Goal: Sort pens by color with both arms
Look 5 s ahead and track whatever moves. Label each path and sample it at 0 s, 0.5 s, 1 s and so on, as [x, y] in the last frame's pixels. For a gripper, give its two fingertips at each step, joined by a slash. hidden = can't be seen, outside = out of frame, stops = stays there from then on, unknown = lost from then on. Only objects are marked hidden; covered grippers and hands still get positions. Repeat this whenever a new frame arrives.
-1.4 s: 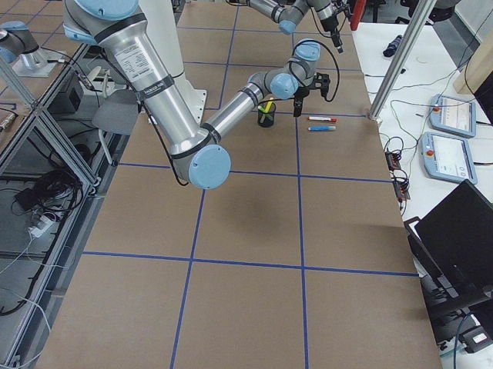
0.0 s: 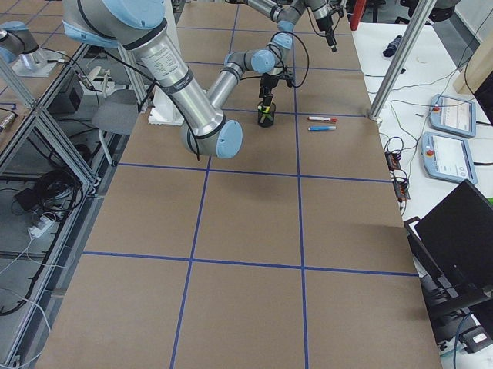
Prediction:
green highlighter pen: [266, 115] [266, 115] [266, 115] [266, 115] [266, 114] [266, 112] [268, 107] [270, 100] [291, 95] [317, 92] [324, 95]
robot's right gripper: [260, 98]/[263, 110] [259, 103]/[261, 112] [260, 107]/[261, 112] [259, 107]/[261, 112] [259, 107]/[260, 111] [257, 107]/[258, 109] [256, 102]/[257, 104] [258, 93]/[259, 96] [274, 87]/[275, 90] [305, 88]/[306, 90] [323, 90]/[324, 93]

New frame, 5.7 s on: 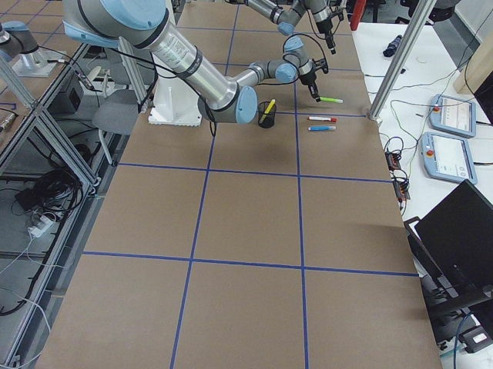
green highlighter pen: [330, 100] [332, 103] [330, 107] [327, 112] stops
robot's left gripper: [333, 47]/[333, 54] [333, 47]/[333, 54] [333, 47]/[333, 54] [334, 50]/[333, 56] [320, 59]/[318, 62] [303, 65]/[303, 67] [284, 67]/[288, 72] [281, 81]/[286, 89] [277, 87]/[282, 97] [276, 89]/[280, 99] [276, 91]/[279, 100]
robot's right gripper: [318, 99]/[319, 101] [319, 103]/[320, 105] [319, 95]/[321, 102] [330, 78]/[332, 91] [341, 74]/[340, 89] [344, 84]/[344, 100] [343, 88]/[342, 104] [342, 88]/[341, 105] [341, 96]/[341, 113] [341, 105]/[342, 123] [333, 103]/[334, 121]

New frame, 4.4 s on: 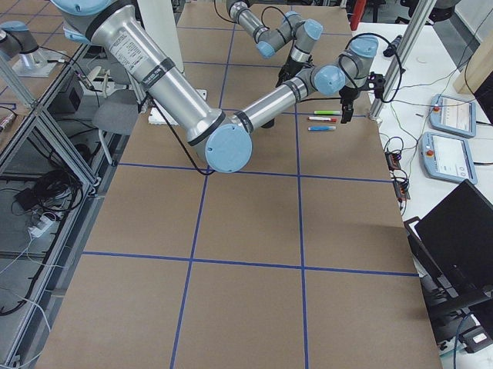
robot's left gripper: [276, 89]/[280, 98] [276, 90]/[279, 100] [275, 93]/[277, 102] [274, 96]/[276, 102] [274, 97]/[275, 102] [274, 97]/[275, 102] [275, 99]/[276, 103] stops
robot's right gripper: [342, 104]/[343, 122] [333, 103]/[335, 121] stops

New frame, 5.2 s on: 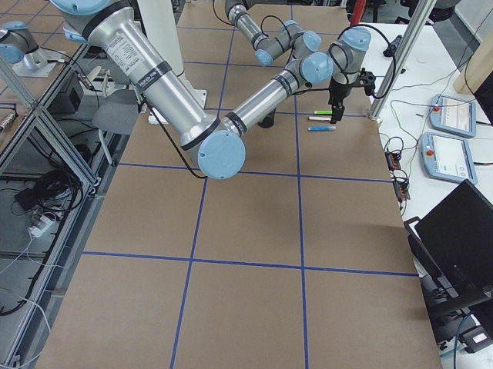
robot's left gripper: [273, 101]/[273, 103] [272, 97]/[272, 99] [274, 85]/[274, 87] [294, 66]/[295, 67] [321, 57]/[321, 59] [338, 54]/[339, 55] [339, 62]/[340, 64] [335, 71]/[336, 73] [329, 80]/[330, 82] [328, 82]/[329, 85] [326, 80]/[329, 88]

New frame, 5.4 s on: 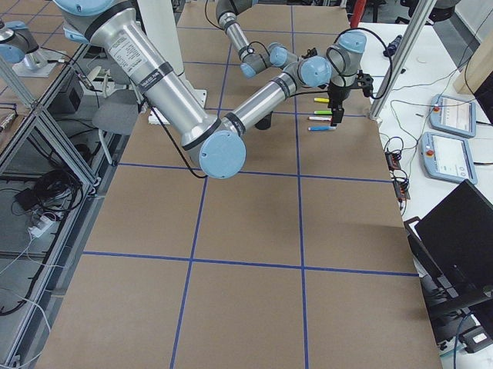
robot's left gripper: [327, 76]/[331, 86] [335, 59]/[337, 69] [329, 38]/[329, 47] [315, 18]/[311, 27] [310, 2]/[306, 12] [299, 5]/[297, 14] outside/[291, 4] outside outside/[286, 1] stops
robot's right gripper: [330, 109]/[333, 126] [333, 112]/[336, 128] [327, 120]/[332, 137] [326, 140]/[328, 158] [323, 165]/[325, 187] [316, 188]/[315, 211] [307, 205]/[305, 231] [303, 210]/[299, 235] [297, 216]/[293, 242] [293, 221]/[288, 247] [293, 221]/[288, 247]

